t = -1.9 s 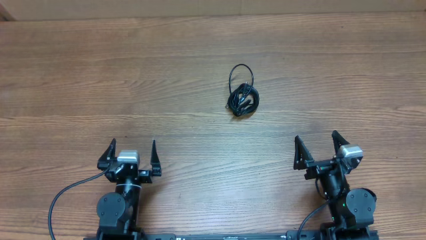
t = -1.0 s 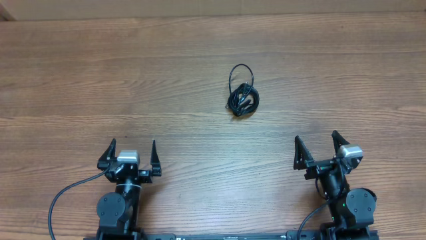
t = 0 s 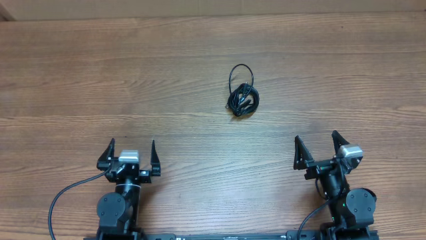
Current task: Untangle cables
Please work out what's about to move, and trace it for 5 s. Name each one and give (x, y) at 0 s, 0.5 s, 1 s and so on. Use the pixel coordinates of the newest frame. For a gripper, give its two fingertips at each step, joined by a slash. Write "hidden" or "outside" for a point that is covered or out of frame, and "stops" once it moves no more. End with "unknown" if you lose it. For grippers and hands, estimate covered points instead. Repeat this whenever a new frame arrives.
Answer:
robot's left gripper: (116, 141)/(152, 142) (111, 135)/(149, 136) (111, 134)/(150, 136) (113, 132)/(152, 135) (106, 130)/(151, 135) (106, 131)/(150, 138) (105, 128)/(149, 137) (125, 103)/(165, 116) (169, 100)/(195, 112) (180, 115)/(200, 114) (182, 120)/(201, 115)
robot's right gripper: (299, 138)/(332, 133) (299, 138)/(332, 133) (299, 138)/(332, 133) (299, 138)/(332, 132) (303, 134)/(338, 127) (293, 141)/(325, 128) (298, 142)/(332, 126) (296, 123)/(329, 111) (274, 105)/(300, 95) (266, 98)/(287, 102) (266, 98)/(286, 105)

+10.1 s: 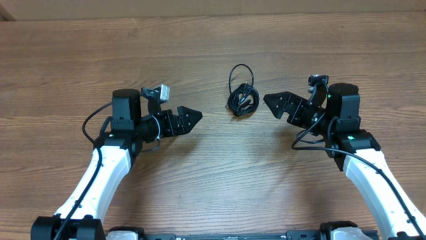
robot's left gripper: (182, 120)/(201, 115) (175, 118)/(197, 112) (180, 110)/(180, 110) (178, 115)/(192, 112) (179, 116)/(191, 114) (190, 124)/(190, 124) (198, 127)/(202, 127) (194, 125)/(198, 124) stops
robot's right gripper: (266, 98)/(286, 105) (270, 89)/(290, 96) (274, 98)/(275, 98) (268, 96)/(277, 106) (265, 99)/(273, 109) (265, 102)/(273, 111) (267, 104)/(272, 110) (255, 104)/(260, 111) (260, 102)/(264, 108) (254, 101)/(257, 106) (253, 107)/(253, 107)

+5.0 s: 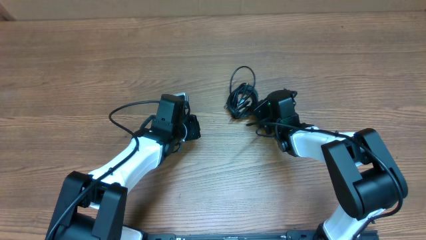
black cable bundle: (242, 97) (227, 109) (220, 116) (216, 120) (214, 119) stops
robot's left gripper: (193, 125)/(198, 124) (197, 121)/(205, 119) (198, 126)/(206, 124) (207, 122)/(208, 122) (205, 120)/(205, 120) (203, 119)/(203, 119) stops
robot's right gripper: (253, 107)/(253, 107) (234, 117)/(234, 117) (230, 120)/(230, 120) (230, 122)/(230, 122) (230, 120)/(235, 126) (228, 116)/(236, 125) (226, 122)/(231, 128) (219, 124)/(224, 129) stops

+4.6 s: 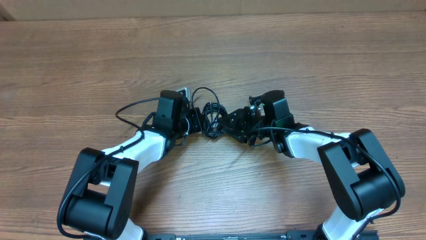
robot's left gripper: (203, 118)/(203, 117) (203, 118)/(203, 117) (203, 118)/(203, 118) (204, 118)/(204, 118) (207, 117)/(208, 117) (207, 119)/(207, 119) (207, 114)/(207, 114) (199, 113)/(199, 113) (193, 113)/(193, 113) (197, 113)/(197, 113) (204, 115)/(204, 115)
robot's right gripper: (219, 122)/(223, 128) (218, 121)/(221, 127) (216, 123)/(220, 130) (212, 126)/(216, 132) (209, 122)/(215, 129) (208, 123)/(208, 123) (213, 114)/(213, 114) (218, 110)/(218, 110) (231, 104)/(231, 106) (225, 119)/(227, 127) (214, 126)/(218, 133)

